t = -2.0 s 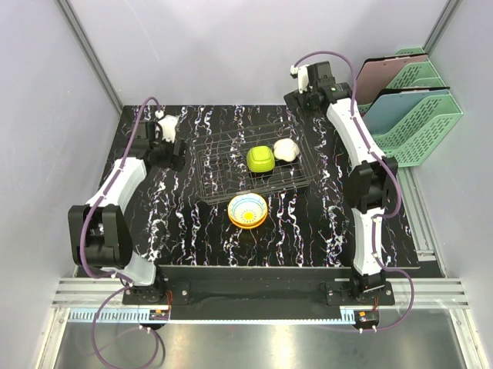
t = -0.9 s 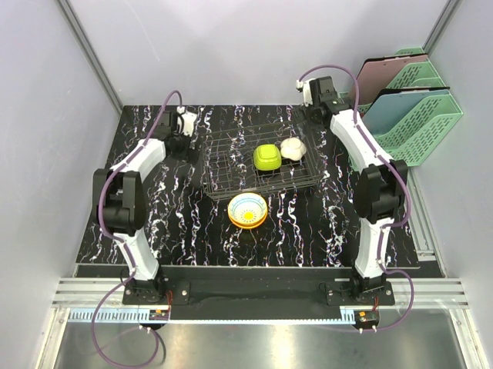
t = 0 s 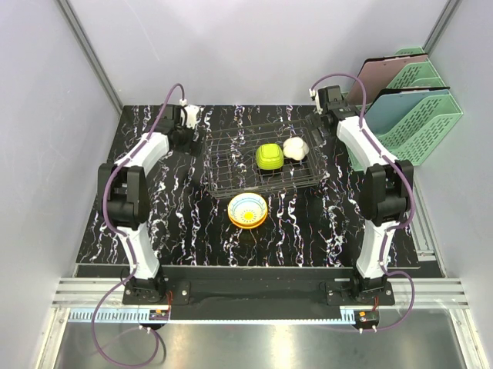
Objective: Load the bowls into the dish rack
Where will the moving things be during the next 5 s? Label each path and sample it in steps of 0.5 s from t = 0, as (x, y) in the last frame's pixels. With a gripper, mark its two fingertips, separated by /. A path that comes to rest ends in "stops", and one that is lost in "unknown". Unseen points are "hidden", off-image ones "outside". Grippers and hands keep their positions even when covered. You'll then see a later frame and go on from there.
robot's left gripper: (178, 144)/(200, 152) (180, 139)/(201, 146) (179, 135)/(201, 142) (176, 132)/(198, 140) (174, 147)/(197, 163) (181, 176)/(200, 195) (185, 178)/(202, 197) (185, 178)/(203, 197) (186, 178)/(204, 198) (200, 173)/(216, 192) (220, 170)/(234, 191)
robot's right gripper: (324, 138)/(348, 129) (323, 145)/(346, 135) (320, 146)/(343, 136) (318, 147)/(342, 136) (303, 154)/(325, 138) (276, 202)/(288, 189) (262, 211)/(271, 202) (263, 211)/(269, 205) (264, 208)/(265, 207) (264, 201)/(264, 200) (263, 202)/(263, 201)

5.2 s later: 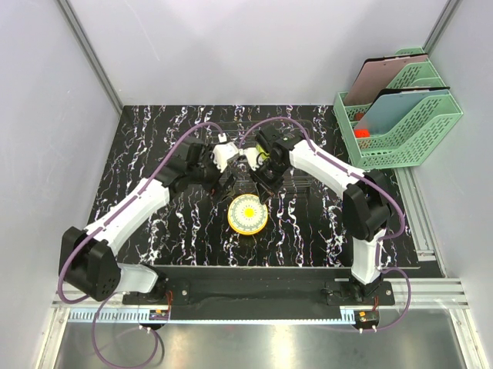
sun-patterned bowl: (248, 213) (250, 212) (250, 211) (252, 210) (255, 210) (256, 210) (255, 211) (254, 212) (255, 203) (253, 205) (251, 206)
robot's left gripper: (221, 172)/(235, 192) (223, 175)/(235, 195) (230, 183)/(239, 200) (238, 192)/(244, 206) (243, 195)/(246, 202) (246, 198)/(246, 198) (246, 198)/(246, 198) (244, 198)/(244, 198) (246, 186)/(246, 186) stops
robot's right gripper: (263, 203)/(263, 203) (261, 199)/(261, 199) (262, 198)/(262, 198) (262, 197)/(262, 197) (266, 197)/(266, 197) (267, 197)/(267, 197) (263, 200)/(271, 192) (261, 188)/(271, 180) (259, 189)/(264, 184) (257, 190)/(259, 184) (256, 192)/(258, 187)

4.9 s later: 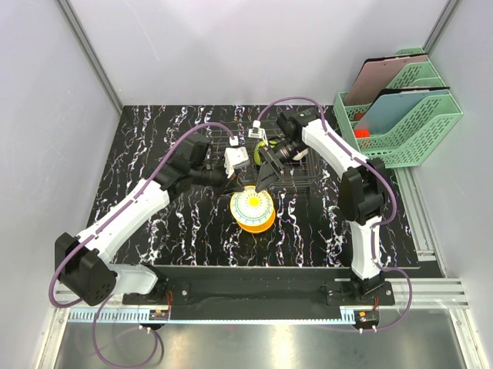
robot's left gripper: (245, 189)/(245, 189) (245, 189)/(245, 189) (245, 188)/(245, 188) (245, 187)/(245, 187) (245, 187)/(245, 187) (244, 186)/(244, 186) (244, 186)/(244, 186) (247, 190)/(247, 190) (252, 194)/(252, 194) (252, 194)/(252, 194) (250, 195)/(251, 200)
robot's right gripper: (257, 192)/(258, 186) (256, 193)/(258, 187) (256, 194)/(258, 190) (251, 201)/(252, 196) (255, 195)/(257, 191) (256, 195)/(256, 193) (256, 195)/(256, 194) (257, 193)/(259, 189) (271, 182)/(276, 178) (273, 179)/(279, 174) (273, 179)/(280, 173)

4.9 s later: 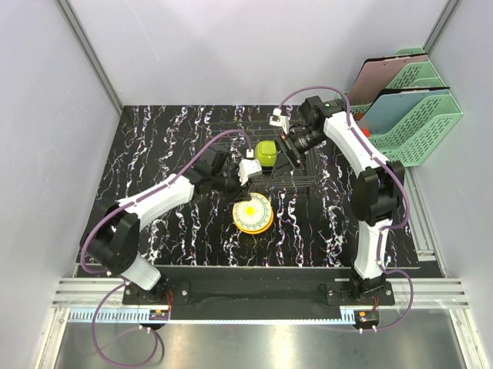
sun-patterned bowl: (252, 211) (251, 213) (251, 210) (249, 200) (247, 199) (249, 199) (250, 199) (250, 198) (249, 196) (248, 193) (247, 188)
robot's left gripper: (251, 195)/(252, 199) (250, 201)/(250, 201) (249, 199)/(249, 199) (249, 180)/(249, 180) (246, 181)/(246, 181) (250, 182)/(250, 182) (250, 181)/(250, 181) (249, 179)/(249, 179) (248, 178)/(248, 178) (247, 177)/(248, 179) (238, 156)/(244, 178)
robot's right gripper: (273, 179)/(279, 173) (273, 176)/(280, 170) (272, 175)/(280, 168) (268, 174)/(271, 171) (269, 179)/(269, 180) (260, 194)/(259, 196) (256, 199)/(255, 200) (259, 192)/(256, 194) (255, 195)/(253, 198) (255, 196)/(253, 197) (254, 190)/(252, 190)

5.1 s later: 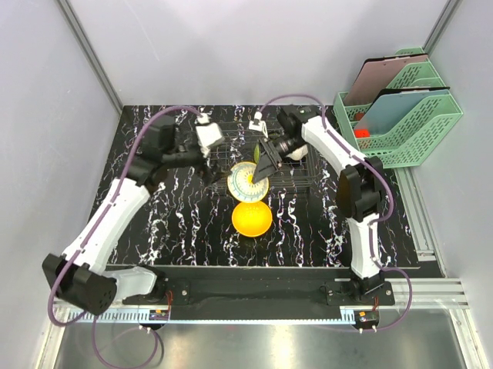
sun-patterned bowl: (248, 182) (265, 152) (264, 139) (254, 137) (246, 143) hidden hidden hidden (240, 144) stops
robot's left gripper: (221, 145)/(232, 171) (190, 160)/(206, 180) (190, 171)/(206, 191) (187, 174)/(203, 193) (186, 175)/(202, 194) (186, 177)/(202, 195) (186, 178)/(201, 195) (184, 178)/(200, 195) (185, 178)/(201, 195) (205, 181)/(218, 202) (233, 192)/(242, 207)
robot's right gripper: (253, 182)/(254, 181) (265, 150)/(277, 141) (259, 143)/(271, 130) (250, 143)/(259, 127) (244, 152)/(250, 135) (241, 150)/(243, 132) (241, 154)/(242, 136) (242, 152)/(244, 128) (243, 141)/(249, 117) (260, 140)/(276, 118) (306, 172)/(326, 152)

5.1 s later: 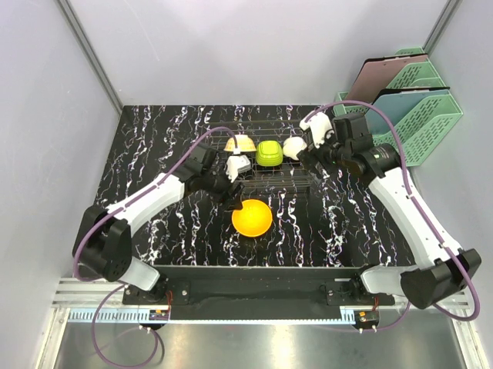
orange bowl: (252, 218) (252, 219) (252, 220) (253, 214) (253, 205) (253, 201) (253, 201) (253, 200) (253, 199) (253, 199) (252, 191)
robot's left gripper: (235, 193)/(243, 207) (241, 204)/(246, 212) (246, 209)/(246, 209) (250, 196)/(250, 196) (250, 182)/(250, 182) (249, 183)/(249, 183) (249, 181)/(249, 181) (249, 181)/(249, 181) (249, 179)/(249, 179) (247, 171)/(251, 185) (224, 148)/(238, 173)
robot's right gripper: (308, 171)/(329, 151) (305, 171)/(326, 152) (303, 172)/(324, 153) (297, 175)/(316, 157) (274, 184)/(281, 178) (271, 184)/(272, 185) (260, 198)/(261, 199) (260, 196)/(260, 198) (260, 196)/(260, 198) (260, 196)/(260, 198) (257, 191)/(261, 191)

